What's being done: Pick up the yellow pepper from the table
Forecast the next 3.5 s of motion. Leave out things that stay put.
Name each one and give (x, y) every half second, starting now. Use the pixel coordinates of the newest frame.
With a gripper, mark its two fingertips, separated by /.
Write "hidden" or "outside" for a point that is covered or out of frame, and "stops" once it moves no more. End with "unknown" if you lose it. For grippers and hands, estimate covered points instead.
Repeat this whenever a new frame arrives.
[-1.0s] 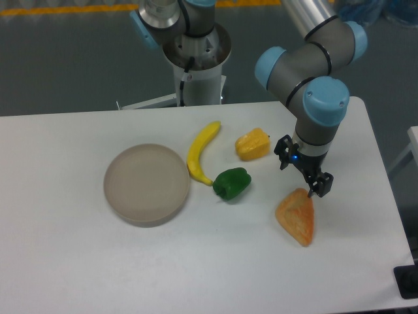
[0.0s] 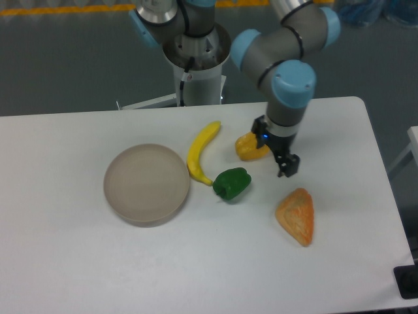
yellow pepper: (253, 145) (253, 145) (253, 145) (253, 145) (256, 146) (270, 149) (279, 167) (286, 183)
gripper: (285, 173)/(264, 148) (257, 154)/(240, 128) (254, 156)/(237, 132) (255, 156)/(239, 131) (254, 152)/(244, 138) (271, 153)/(263, 143) (283, 171)/(272, 161) (291, 187)/(279, 177)

